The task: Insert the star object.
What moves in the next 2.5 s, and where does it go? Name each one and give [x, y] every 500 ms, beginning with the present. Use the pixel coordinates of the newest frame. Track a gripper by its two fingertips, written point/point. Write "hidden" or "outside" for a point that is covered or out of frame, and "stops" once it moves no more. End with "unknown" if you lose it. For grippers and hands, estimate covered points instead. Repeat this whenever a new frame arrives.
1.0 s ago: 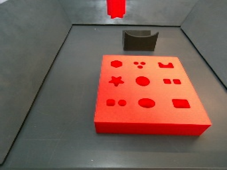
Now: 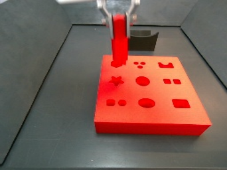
red star peg: [120, 40] [123, 56] [122, 60] [118, 64] [115, 66] [113, 70]
gripper: [129, 36]/[110, 38] [131, 54]/[113, 55] [127, 60]/[111, 57] [118, 64]/[105, 59] [120, 64]/[106, 59] [113, 68]/[99, 63]

